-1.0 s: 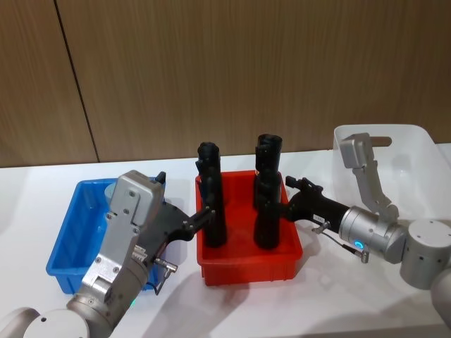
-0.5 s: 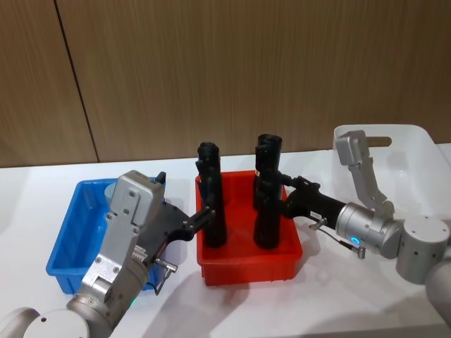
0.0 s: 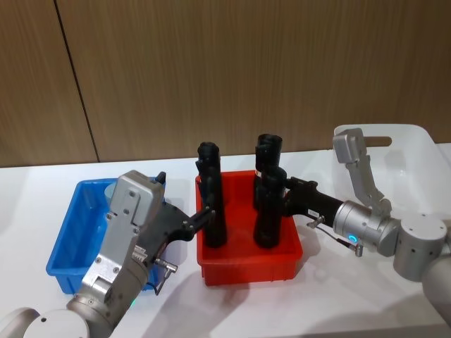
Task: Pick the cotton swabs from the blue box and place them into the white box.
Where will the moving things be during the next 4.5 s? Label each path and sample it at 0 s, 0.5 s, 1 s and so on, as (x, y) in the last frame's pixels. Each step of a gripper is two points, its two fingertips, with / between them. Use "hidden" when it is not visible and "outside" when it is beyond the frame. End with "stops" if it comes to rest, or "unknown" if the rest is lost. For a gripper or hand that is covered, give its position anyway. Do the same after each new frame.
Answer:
black garbage bag roll: (270, 207) (271, 191) (280, 169) (301, 138) (336, 120) (374, 121) (393, 139) (399, 164) (394, 181) (394, 184)
robot's right gripper: (261, 187)/(274, 178) (262, 176)/(273, 168) (268, 146)/(278, 139) (286, 116)/(299, 108) (325, 96)/(339, 88) (368, 96)/(383, 90) (388, 114)/(403, 109) (392, 138)/(406, 134) (386, 148)/(413, 142) (383, 148)/(420, 140)

